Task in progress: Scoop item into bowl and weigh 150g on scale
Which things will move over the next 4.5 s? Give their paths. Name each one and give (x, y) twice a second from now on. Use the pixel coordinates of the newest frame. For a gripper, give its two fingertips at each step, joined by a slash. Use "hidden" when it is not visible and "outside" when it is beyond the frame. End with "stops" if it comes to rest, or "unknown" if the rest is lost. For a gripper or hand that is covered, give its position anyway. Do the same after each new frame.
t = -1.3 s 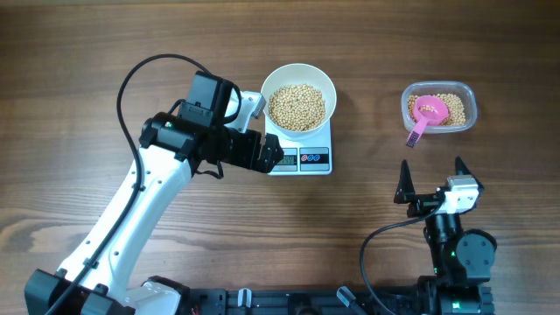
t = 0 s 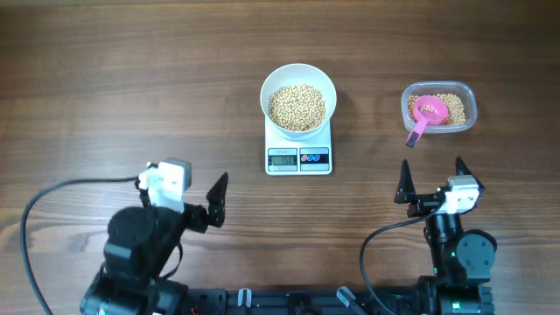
robot's left gripper: (177, 162)/(225, 175) (155, 167)/(205, 174) (147, 160)/(196, 163) (151, 164)/(199, 166) (148, 166)/(197, 168) (143, 168)/(190, 167) stops

